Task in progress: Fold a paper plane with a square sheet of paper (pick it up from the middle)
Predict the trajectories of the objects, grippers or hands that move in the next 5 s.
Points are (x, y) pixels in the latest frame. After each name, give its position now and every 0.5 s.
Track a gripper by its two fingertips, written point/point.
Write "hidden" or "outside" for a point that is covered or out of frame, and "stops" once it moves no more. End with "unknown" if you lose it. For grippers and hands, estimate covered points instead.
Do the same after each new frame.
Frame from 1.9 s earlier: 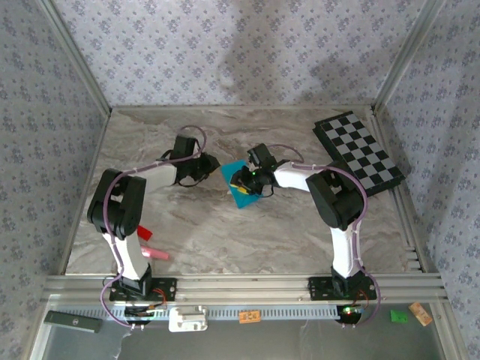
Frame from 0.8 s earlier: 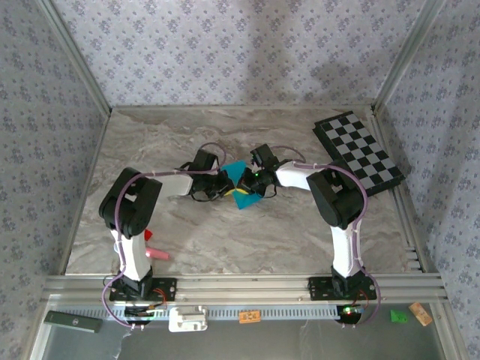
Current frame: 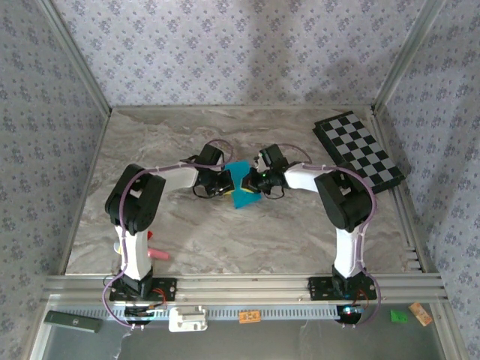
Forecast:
robot's left gripper: (232, 190)/(232, 190) (232, 190)/(232, 190) (233, 186)/(234, 186) (239, 195)/(240, 195) (239, 203)/(239, 203) (239, 206)/(239, 206) (233, 214)/(233, 213) (236, 200)/(236, 200) (234, 205)/(234, 205) stops

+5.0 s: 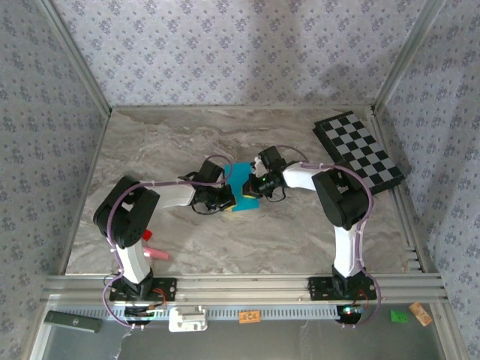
robot's left gripper: (233, 206)/(233, 206) (233, 206)/(233, 206) (232, 207)/(232, 207) (241, 195)/(241, 195) (239, 203)/(239, 203) (228, 212)/(228, 212) (236, 187)/(236, 187) (232, 189)/(232, 189) (232, 189)/(232, 189) (232, 189)/(232, 189) (227, 190)/(229, 188)
robot's right gripper: (244, 194)/(244, 194) (258, 178)/(258, 178) (247, 189)/(247, 189) (247, 189)/(247, 189) (248, 189)/(248, 189) (247, 189)/(247, 189) (252, 181)/(260, 186) (247, 187)/(255, 192) (244, 189)/(251, 193) (241, 188)/(246, 191) (242, 189)/(242, 189)

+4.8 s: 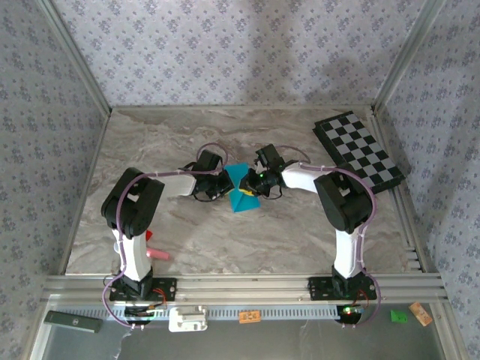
teal paper sheet: (242, 187) (237, 168) (232, 152) (231, 151) (224, 155) (208, 163) (206, 178) (218, 179) stops
robot's left gripper: (232, 189)/(232, 189) (209, 187)/(217, 177) (219, 172)/(225, 156) (229, 163)/(231, 157) (227, 163)/(227, 162) (206, 161)/(206, 161) (203, 177)/(205, 177) (225, 187)/(238, 184) (194, 177)/(216, 165) (181, 197)/(197, 181) (197, 200)/(205, 190)
robot's right gripper: (241, 189)/(243, 191) (244, 176)/(244, 177) (236, 154)/(236, 154) (235, 153)/(235, 153) (241, 152)/(245, 159) (269, 151)/(282, 161) (282, 157)/(296, 168) (286, 157)/(299, 169) (238, 175)/(251, 179) (218, 182)/(230, 184) (221, 185)/(233, 187)

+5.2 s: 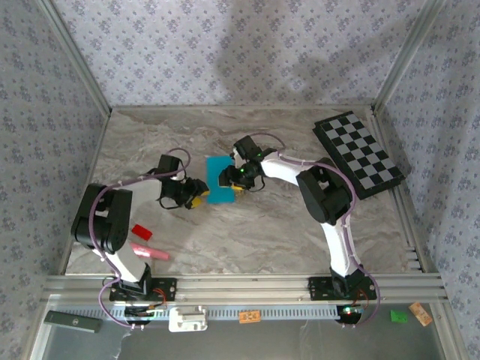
teal paper sheet: (221, 179) (221, 179) (221, 178) (223, 179) (229, 181) (235, 182) (235, 183) (235, 183) (230, 190) (227, 195) (227, 196)
robot's left gripper: (201, 201)/(208, 193) (209, 198)/(213, 193) (213, 188)/(216, 185) (212, 184)/(213, 184) (217, 184)/(217, 184) (227, 187)/(227, 187) (228, 187)/(228, 187) (228, 187)/(229, 186) (206, 184)/(212, 177) (220, 180)/(223, 178) (222, 186)/(223, 186)
robot's right gripper: (222, 185)/(233, 187) (223, 184)/(233, 187) (223, 185)/(233, 187) (224, 185)/(234, 187) (232, 178)/(247, 175) (231, 200)/(243, 186) (229, 201)/(236, 191) (231, 194)/(234, 190) (228, 202)/(228, 201) (226, 211)/(226, 211) (228, 206)/(228, 206)

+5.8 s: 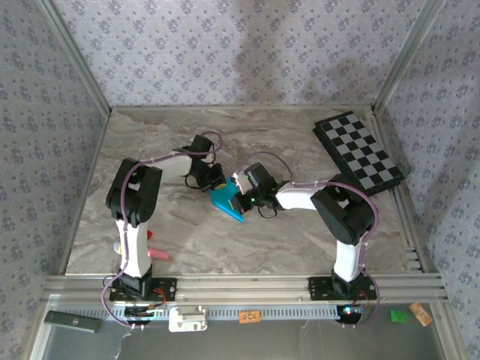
robot's left gripper: (224, 186)/(224, 186) (224, 186)/(224, 186) (224, 186)/(224, 186) (218, 182)/(222, 180) (218, 196)/(220, 194) (226, 198)/(227, 197) (225, 204)/(226, 203) stops
robot's right gripper: (232, 203)/(232, 203) (234, 204)/(234, 204) (234, 203)/(235, 203) (234, 203)/(235, 203) (234, 202)/(234, 202) (234, 202)/(234, 202) (234, 202)/(234, 202) (234, 202)/(234, 202) (235, 197)/(241, 196) (234, 204)/(236, 203) (232, 214)/(234, 213)

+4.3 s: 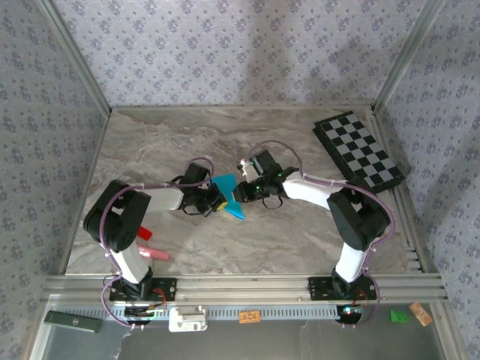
robot's left gripper: (225, 204)/(225, 204) (225, 204)/(225, 204) (225, 204)/(225, 204) (225, 204)/(225, 204) (225, 201)/(226, 200) (227, 205)/(227, 205) (225, 206)/(225, 206) (209, 202)/(210, 201) (207, 192)/(208, 191) (224, 200)/(224, 199) (223, 201)/(223, 201)
robot's right gripper: (235, 197)/(239, 196) (231, 213)/(233, 212) (233, 214)/(235, 214) (234, 215)/(235, 215) (234, 216)/(235, 215) (234, 215)/(236, 215) (235, 216)/(236, 215) (235, 215)/(236, 215) stops

